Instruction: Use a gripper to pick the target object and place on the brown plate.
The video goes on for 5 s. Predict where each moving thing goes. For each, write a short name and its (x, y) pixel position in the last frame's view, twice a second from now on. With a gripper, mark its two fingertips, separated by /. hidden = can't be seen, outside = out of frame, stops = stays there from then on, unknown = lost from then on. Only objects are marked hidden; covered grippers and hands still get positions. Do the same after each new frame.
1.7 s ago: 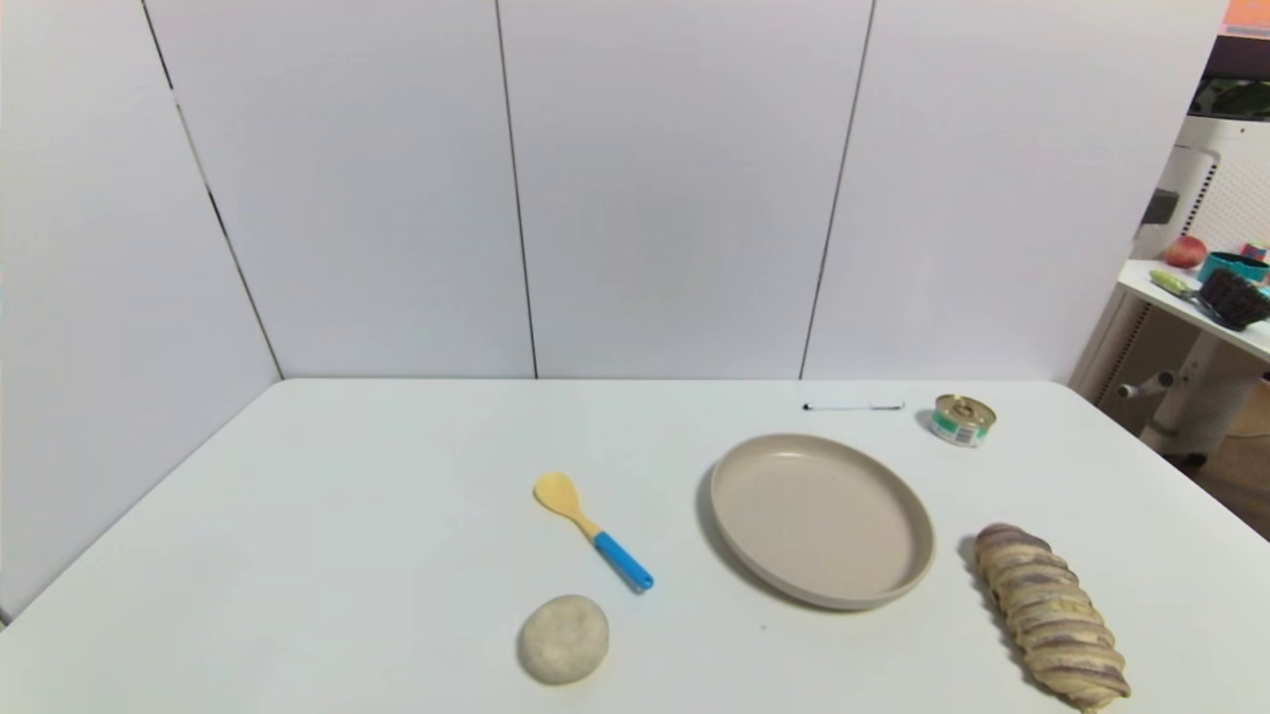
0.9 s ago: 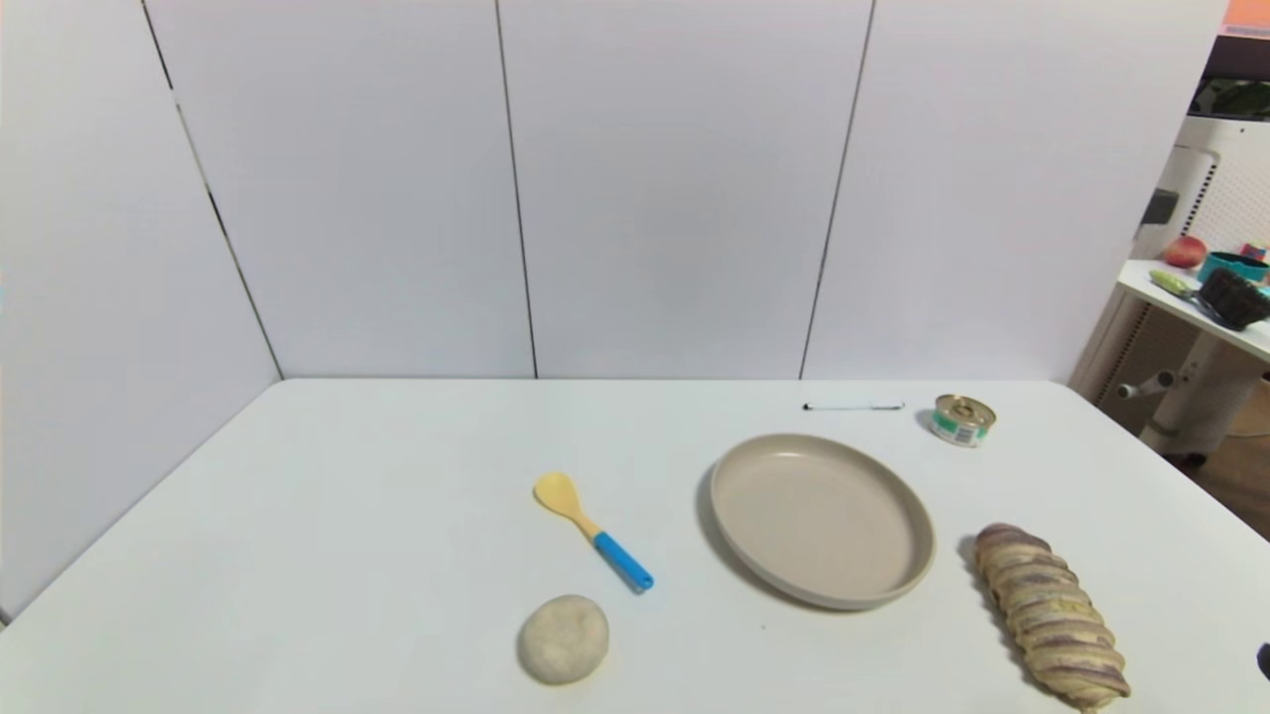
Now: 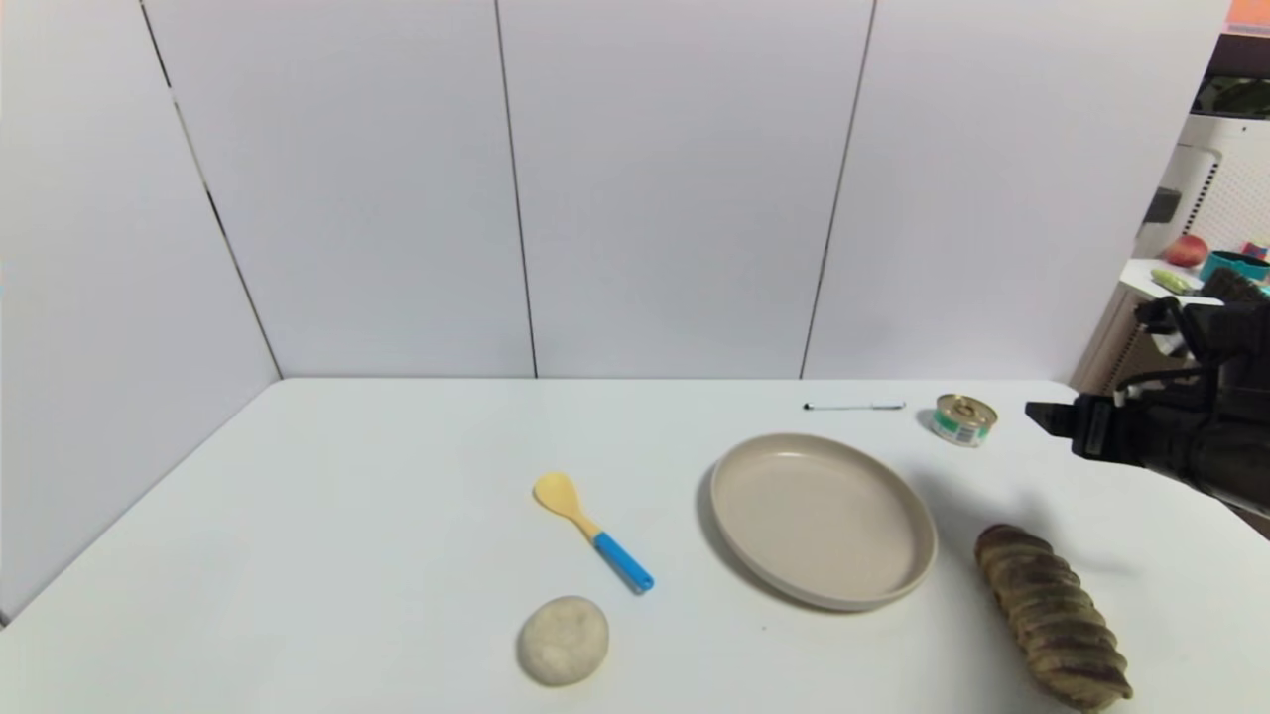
robot's right gripper: (1054, 411)/(1176, 422) (976, 421)/(1074, 421) (954, 431)/(1045, 428) (944, 430)/(1032, 425) (943, 436)/(1031, 432) (935, 436)/(1020, 431) (927, 427)/(1009, 420) (920, 424)/(1001, 417) (919, 430)/(999, 423) stops

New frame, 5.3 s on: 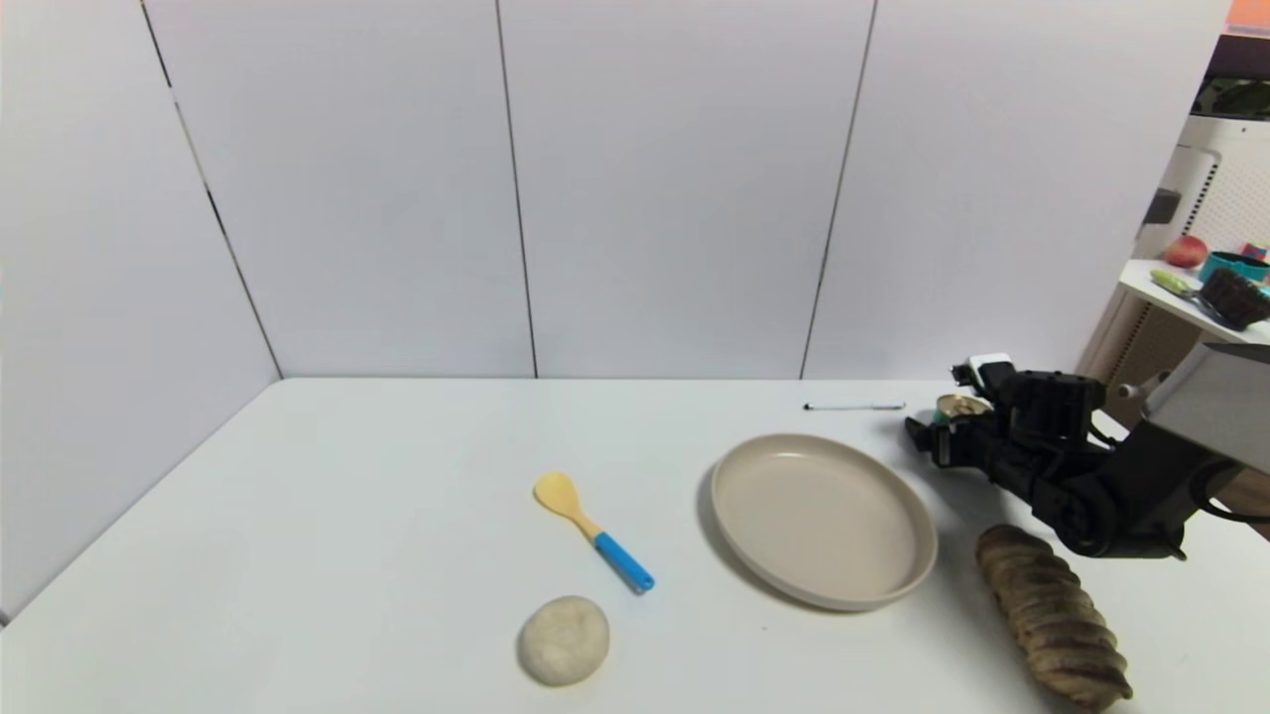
small tin can with green label: (962, 418) (960, 417) (959, 413) (966, 406) (976, 394) (932, 433) (876, 514) (845, 541) stops
robot's right gripper: (921, 437)/(1001, 429) (936, 434)/(996, 429) (943, 430)/(989, 426) (951, 413)/(997, 409) (964, 401)/(1014, 396) (904, 437)/(954, 421) (873, 542)/(917, 512) (846, 553)/(910, 508) (898, 499)/(984, 454) (1147, 592)/(1264, 540) outside

